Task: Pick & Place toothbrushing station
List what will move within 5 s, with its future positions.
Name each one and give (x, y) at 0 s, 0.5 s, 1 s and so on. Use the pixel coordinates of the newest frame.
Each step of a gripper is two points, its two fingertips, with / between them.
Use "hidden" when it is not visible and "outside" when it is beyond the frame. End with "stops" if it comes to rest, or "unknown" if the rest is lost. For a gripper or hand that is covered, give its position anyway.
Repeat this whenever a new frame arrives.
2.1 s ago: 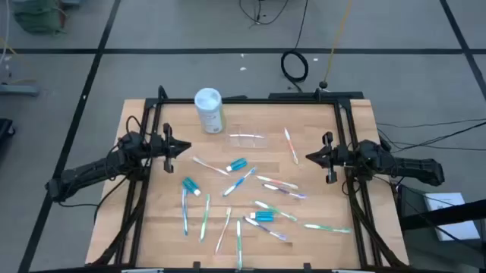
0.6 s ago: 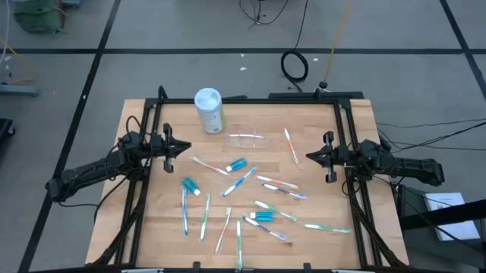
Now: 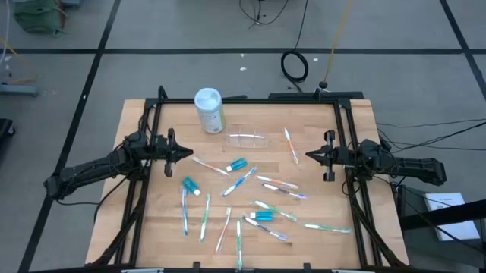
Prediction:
pink and white toothbrush: (210, 166) (210, 166) (210, 166) (210, 166) (210, 166) (210, 166) (210, 166) (210, 166) (210, 159) (214, 158) (217, 158)
small blue mouthwash bottle: (237, 165) (237, 165) (237, 165) (237, 165) (237, 165) (237, 165) (237, 165) (237, 164) (246, 154) stops
robot's left gripper: (194, 153)/(194, 154) (205, 152)/(205, 154) (208, 159)/(209, 160) (202, 166)/(203, 167) (198, 169)/(198, 169) (205, 160)/(206, 161) (207, 160)/(207, 163) (203, 157)/(203, 163) (202, 157)/(202, 158) (205, 157)/(205, 157) (206, 155)/(206, 155)
robot's right gripper: (305, 156)/(305, 155) (304, 156)/(304, 156) (304, 156)/(304, 156) (304, 155)/(304, 155) (304, 155)/(304, 155) (304, 156)/(304, 155) (304, 156)/(304, 155) (304, 156)/(304, 155) (304, 156)/(304, 155) (314, 148)/(314, 148) (320, 142)/(320, 141)

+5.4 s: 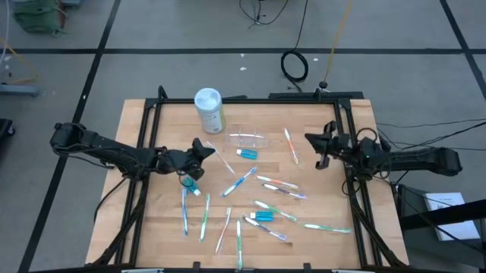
pink and white toothbrush: (220, 157) (223, 159) (224, 163) (227, 164) (236, 160) (245, 156) (245, 156) (245, 156) (245, 155) stops
robot's left gripper: (216, 150)/(216, 151) (218, 152)/(218, 152) (219, 156)/(219, 157) (225, 159)/(225, 159) (235, 155)/(235, 155) (241, 152)/(241, 152) (241, 151)/(241, 151) (240, 150)/(239, 150) (235, 146)/(236, 151) (229, 143)/(231, 153) (235, 144)/(235, 154)
robot's right gripper: (303, 137)/(303, 137) (254, 140)/(254, 139) (239, 148)/(239, 147) (239, 158)/(239, 153) (239, 157)/(239, 151) (239, 158)/(239, 152) (240, 155)/(240, 153) stops

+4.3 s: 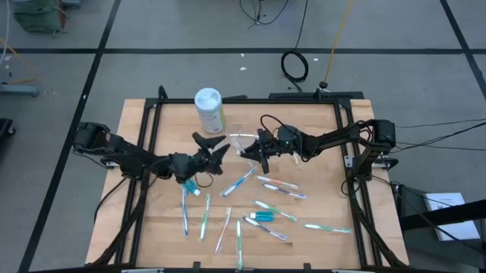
pink and white toothbrush: (245, 155) (244, 154) (243, 150) (241, 148) (238, 148) (236, 147) (235, 145) (228, 134) (228, 131) (229, 133) (230, 136)
robot's left gripper: (226, 136)/(230, 144) (231, 142)/(231, 152) (240, 142)/(240, 151) (241, 141)/(242, 150) (241, 142)/(242, 150) (242, 147)/(242, 148) (240, 143)/(240, 144) (231, 130)/(231, 130) (230, 123)/(230, 123) (228, 123)/(231, 128) (218, 120)/(222, 126)
robot's right gripper: (240, 154)/(240, 152) (240, 153)/(240, 151) (239, 149)/(239, 147) (238, 149)/(238, 148) (235, 152)/(235, 150) (235, 152)/(235, 150) (239, 152)/(240, 147) (256, 149)/(257, 143) stops

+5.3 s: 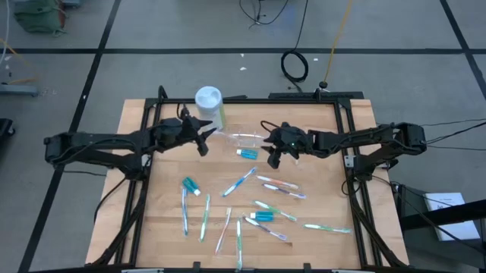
orange and white toothbrush: (291, 146) (291, 146) (291, 146) (291, 146) (293, 147) hidden (279, 134) (270, 133) (268, 131) (267, 129) (264, 128)
robot's right gripper: (262, 146)/(264, 140) (282, 147)/(283, 141) (295, 148)/(292, 143) (296, 156)/(292, 153) (295, 159)/(294, 159) (284, 155)/(284, 155) (272, 130)/(272, 130) (264, 126)/(264, 126) (265, 126)/(265, 126) (268, 124)/(269, 124) (266, 128)/(270, 124)

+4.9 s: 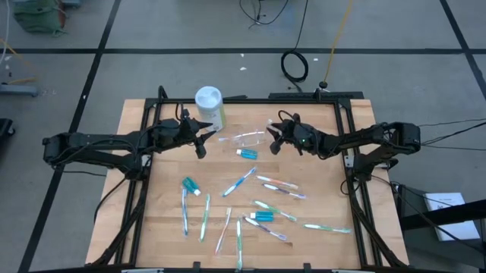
orange and white toothbrush: (266, 130) (257, 122) stops
small blue mouthwash bottle: (191, 186) (191, 186) (191, 186) hidden hidden hidden (223, 184) (244, 154) (250, 136) (247, 129) (246, 130)
robot's left gripper: (213, 124)/(216, 131) (213, 127)/(216, 134) (213, 156)/(213, 163) (206, 188)/(203, 196) (198, 189)/(196, 196) (198, 189)/(195, 195) (224, 184)/(222, 189) (253, 146)/(254, 152) (256, 126)/(259, 130) (250, 119)/(253, 122) (248, 121)/(251, 124)
robot's right gripper: (266, 128)/(269, 124) (273, 133)/(276, 127) stops

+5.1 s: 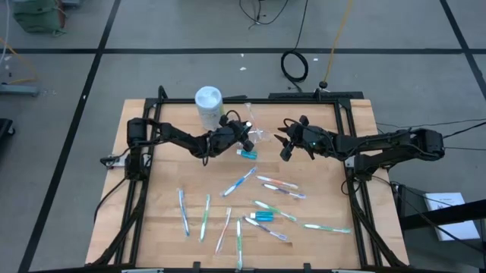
blue and white toothbrush: (239, 182) (239, 182) (239, 182) (239, 182) (239, 182) (239, 182) (239, 182) (239, 178) (236, 174) (244, 158) (256, 139)
robot's left gripper: (248, 123)/(251, 126) (245, 122)/(249, 126) (244, 116)/(250, 123) (223, 116)/(228, 124) (207, 126)/(210, 135) (207, 139)/(210, 147) stops
robot's right gripper: (274, 134)/(278, 129) (274, 134)/(278, 129) (274, 134)/(278, 129) (272, 134)/(275, 129) (256, 150)/(257, 142) (249, 167)/(248, 158) (252, 175)/(250, 167) (254, 175)/(253, 168) (254, 172)/(253, 170) (258, 173)/(257, 171) (278, 140)/(277, 138)

